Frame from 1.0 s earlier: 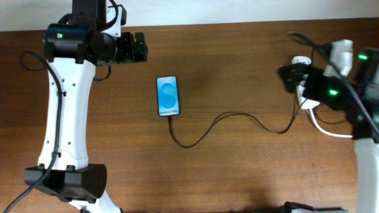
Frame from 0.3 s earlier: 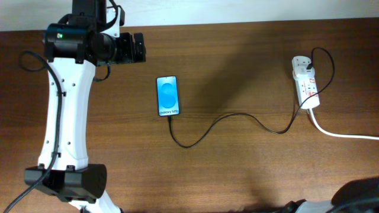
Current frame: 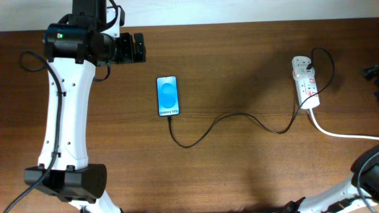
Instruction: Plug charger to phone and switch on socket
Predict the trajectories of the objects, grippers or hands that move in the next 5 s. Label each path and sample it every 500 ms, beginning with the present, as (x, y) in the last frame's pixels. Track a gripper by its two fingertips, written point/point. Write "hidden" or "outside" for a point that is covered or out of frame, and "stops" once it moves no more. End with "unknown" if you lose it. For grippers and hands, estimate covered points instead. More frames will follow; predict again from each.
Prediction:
robot's right gripper: (361, 71)/(375, 92) (327, 78)/(345, 94) (315, 80)/(335, 92) (313, 78)/(333, 90) (312, 79)/(334, 89) (310, 81)/(333, 92) (345, 75)/(368, 92) (330, 26)/(368, 34) (271, 69)/(305, 67) (275, 89)/(310, 86) (261, 130)/(292, 120)

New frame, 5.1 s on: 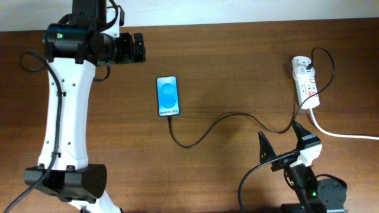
robot's left gripper: (111, 56)/(143, 52) (111, 56)/(143, 52) (111, 56)/(143, 52) (111, 56)/(143, 52) (93, 101)/(127, 97) (95, 142)/(126, 136) (97, 133)/(128, 130) (95, 136)/(127, 134) stops
robot's right gripper: (261, 131)/(292, 121) (267, 124)/(300, 119) (265, 129)/(295, 126) stops

